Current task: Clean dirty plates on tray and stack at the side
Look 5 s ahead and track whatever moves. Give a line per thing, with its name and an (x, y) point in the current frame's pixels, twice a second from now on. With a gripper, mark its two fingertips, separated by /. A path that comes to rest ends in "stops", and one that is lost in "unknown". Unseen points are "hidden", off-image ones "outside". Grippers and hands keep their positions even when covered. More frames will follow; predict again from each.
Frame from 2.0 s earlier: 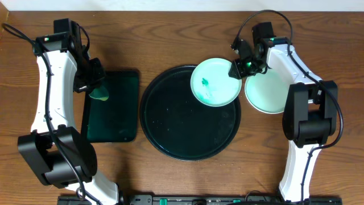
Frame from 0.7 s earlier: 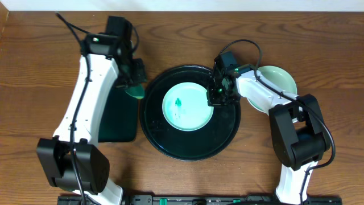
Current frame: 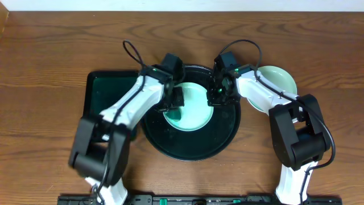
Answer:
mint green plate: (188, 106) (188, 106) (187, 104) (187, 105) (188, 103) (196, 97) (201, 89) (193, 90) (259, 72) (272, 89) (271, 89)
green sponge: (173, 110) (183, 114) (175, 109) (178, 112) (152, 97) (119, 85) (100, 80) (103, 88) (103, 88) (103, 88) (110, 102)
robot's left gripper: (173, 106)/(175, 106) (186, 111)/(187, 110) (168, 103)/(169, 103) (190, 110)/(192, 110) (151, 85)/(153, 85) (110, 68)/(112, 67) (98, 72)/(99, 72) (101, 81)/(103, 80) (101, 80)/(103, 80) (101, 80)/(103, 80) (108, 96)/(109, 95)
robot's right gripper: (211, 104)/(211, 104) (211, 104)/(211, 104) (210, 103)/(210, 103) (210, 103)/(210, 103) (210, 103)/(210, 103) (222, 90)/(222, 90) (219, 82)/(219, 82) (212, 86)/(212, 86) (290, 75)/(290, 75) (297, 92)/(301, 94) (263, 66)/(289, 71)

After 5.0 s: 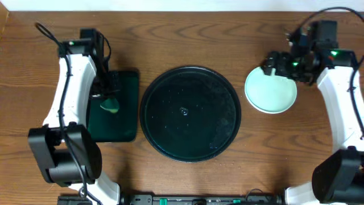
green sponge: (110, 102) (113, 113) (114, 111) (114, 109) stops
robot's left gripper: (108, 96)/(109, 95) (105, 110)/(124, 108) (87, 91)/(110, 88) (87, 92)/(110, 88) (87, 92)/(110, 88) (86, 92)/(110, 88) (86, 92)/(110, 88) (86, 92)/(110, 88) (82, 84)/(107, 81) (91, 114)/(115, 112) (95, 119)/(117, 115)
robot's right gripper: (263, 66)/(289, 71) (250, 75)/(277, 77) (259, 73)/(291, 72) (274, 93)/(311, 92) (272, 71)/(309, 66) (257, 110)/(290, 101) (253, 122)/(284, 113) stops

